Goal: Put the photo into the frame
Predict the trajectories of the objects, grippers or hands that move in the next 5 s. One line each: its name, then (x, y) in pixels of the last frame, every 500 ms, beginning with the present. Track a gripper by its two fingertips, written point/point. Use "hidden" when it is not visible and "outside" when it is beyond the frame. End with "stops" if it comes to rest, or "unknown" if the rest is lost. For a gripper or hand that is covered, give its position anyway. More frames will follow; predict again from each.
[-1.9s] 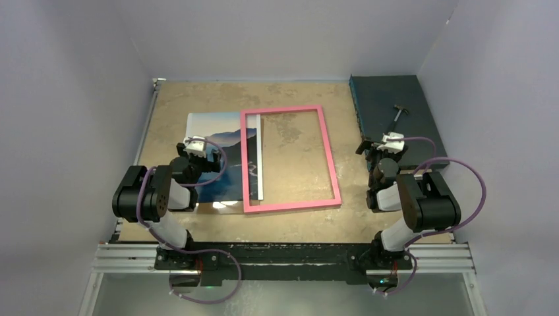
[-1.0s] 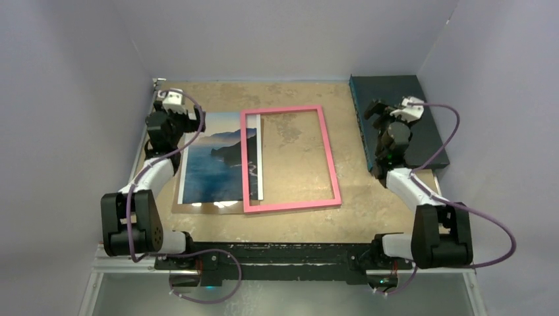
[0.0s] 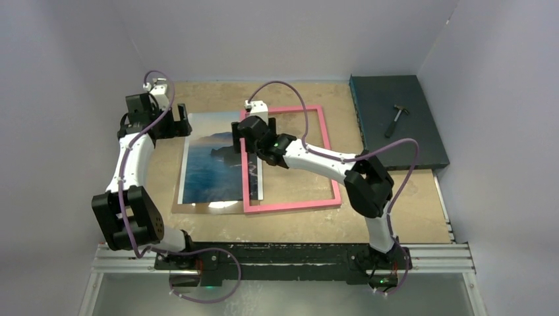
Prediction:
pink wooden picture frame: (289, 158) (289, 158) (289, 158) (285, 155) (275, 143) (264, 126) (254, 121) (244, 118) (240, 114) (234, 106) (236, 106)
robot's left gripper: (166, 131)/(190, 128) (167, 134)/(191, 132) (167, 136)/(192, 135) (168, 137)/(192, 136) (172, 138)/(196, 137) (186, 139)/(209, 138) (206, 144)/(227, 142) (226, 146)/(244, 141) (230, 148)/(249, 142) (239, 148)/(256, 143) (247, 147)/(252, 145)
robot's right gripper: (238, 142)/(263, 138) (237, 157)/(257, 153) (238, 165)/(252, 161) (243, 165)/(248, 164) (232, 141)/(237, 141) (235, 110)/(240, 110) (241, 102)/(245, 105) (237, 88)/(239, 91) (235, 83)/(236, 86) (235, 79)/(236, 82) (237, 85)/(238, 89)

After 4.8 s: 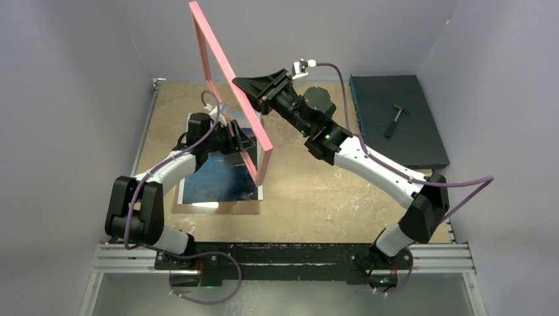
pink wooden picture frame: (231, 104) (244, 109) (259, 126) (271, 137) (279, 139) (287, 141) (296, 143) (304, 145) (306, 152) (308, 157) (309, 157)
robot's left gripper: (245, 145)/(255, 143) (245, 150)/(250, 148) (232, 157)/(238, 156) (227, 155)/(232, 155) (231, 155)/(238, 156) (224, 157)/(234, 159) (209, 159)/(217, 163) (207, 158)/(215, 162) (206, 160)/(214, 163) stops
robot's right gripper: (235, 80)/(235, 84) (252, 92)/(253, 96) (288, 111)/(291, 116) (293, 135)/(295, 138) (307, 139)/(310, 142) (315, 136)/(319, 138) (326, 138)/(331, 139) (335, 139)/(339, 141) (336, 154)/(350, 157) (335, 153)/(352, 157) (266, 171)/(285, 168)

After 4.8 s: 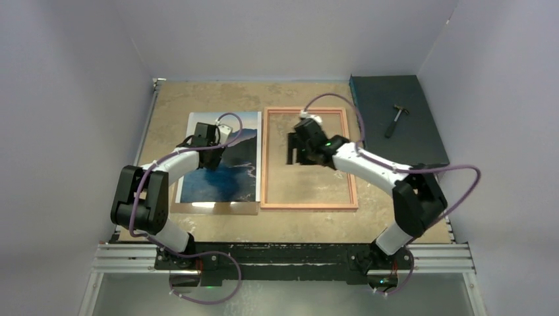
robot's left gripper: (206, 161)/(214, 165) (199, 163)/(207, 166) (196, 162)/(203, 165) (181, 140)/(194, 143) (162, 140)/(177, 142) (163, 154)/(184, 156) (169, 171)/(190, 171) (169, 172)/(183, 172) (170, 172)/(181, 172) (171, 168)/(178, 168) (172, 168)/(178, 168)
robot's right gripper: (289, 160)/(308, 160) (257, 180)/(270, 177) (269, 184)/(279, 183) (242, 160)/(263, 159) (240, 172)/(261, 170) (239, 169)/(261, 168) (232, 168)/(253, 166) (238, 175)/(259, 174) (229, 184)/(250, 185) (227, 184)/(247, 187) (223, 174)/(239, 179)

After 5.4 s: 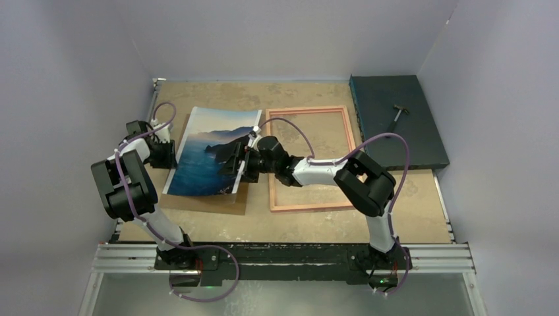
robot's left gripper: (172, 167)/(178, 167) (176, 170)/(181, 170) (168, 165)/(177, 164) (160, 167)/(170, 167) (160, 166)/(170, 166) (171, 171)/(179, 171) (176, 171)/(180, 171) (179, 175)/(182, 175) stops
robot's right gripper: (218, 173)/(233, 179) (224, 177)/(235, 183) (229, 170)/(238, 175) (235, 172)/(241, 176) (237, 169)/(243, 172) (239, 173)/(246, 176) (244, 168)/(252, 173) (248, 169)/(256, 178) (241, 183)/(252, 188) (228, 169)/(240, 176) (239, 174)/(251, 179)

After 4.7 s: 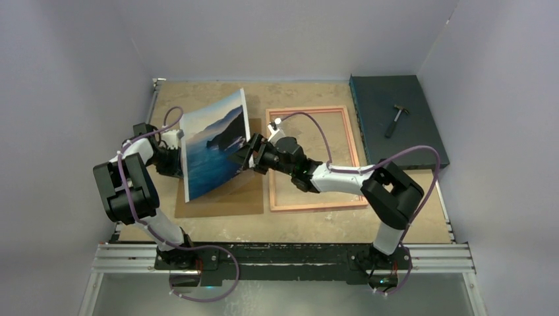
coastal landscape photo: (216, 145) (224, 154) (223, 155) (222, 155) (218, 150) (213, 145) (214, 142) (220, 145) (227, 149) stops
clear glazing sheet: (218, 154) (222, 161) (221, 161) (220, 161) (218, 157) (215, 153) (217, 151) (233, 152) (257, 154) (268, 156) (274, 157)
robot's left gripper: (181, 176)/(183, 176) (182, 177)/(184, 177) (182, 177)/(184, 177) (181, 174)/(183, 174) (182, 178)/(185, 178) (185, 149)/(197, 159) (224, 173)/(227, 190) (239, 179)/(241, 195) (249, 182)/(252, 200) (252, 180)/(255, 199) (243, 176)/(248, 191)
robot's right gripper: (228, 157)/(241, 164) (242, 182)/(252, 187) (248, 190)/(254, 192) (249, 191)/(255, 194) (251, 192)/(251, 192) (247, 176)/(247, 176) (250, 168)/(250, 168) (264, 165)/(264, 165) (289, 163)/(289, 163) (325, 168)/(325, 168) (336, 191)/(338, 192)

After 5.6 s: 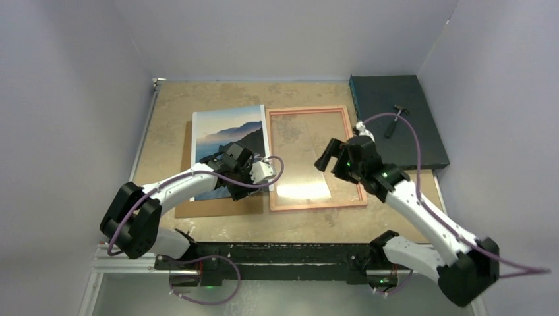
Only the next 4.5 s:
clear glazing sheet: (281, 159) (281, 159) (280, 160) (275, 164) (273, 167) (285, 165) (310, 158) stops
robot's left gripper: (239, 181)/(244, 195) (238, 183)/(243, 197) (239, 182)/(244, 196) (239, 184)/(243, 198) (240, 185)/(245, 198) (241, 180)/(248, 194) (242, 168)/(250, 182) (256, 158)/(266, 169) (267, 154)/(277, 164) (260, 152)/(267, 157)
robot's right gripper: (316, 163)/(338, 172) (312, 158)/(331, 164) (304, 168)/(317, 171) (304, 173)/(308, 175) (303, 173)/(305, 175) (310, 163)/(310, 163) (329, 142)/(329, 142) (341, 130)/(341, 130) (343, 128)/(343, 128) (340, 132)/(340, 132)

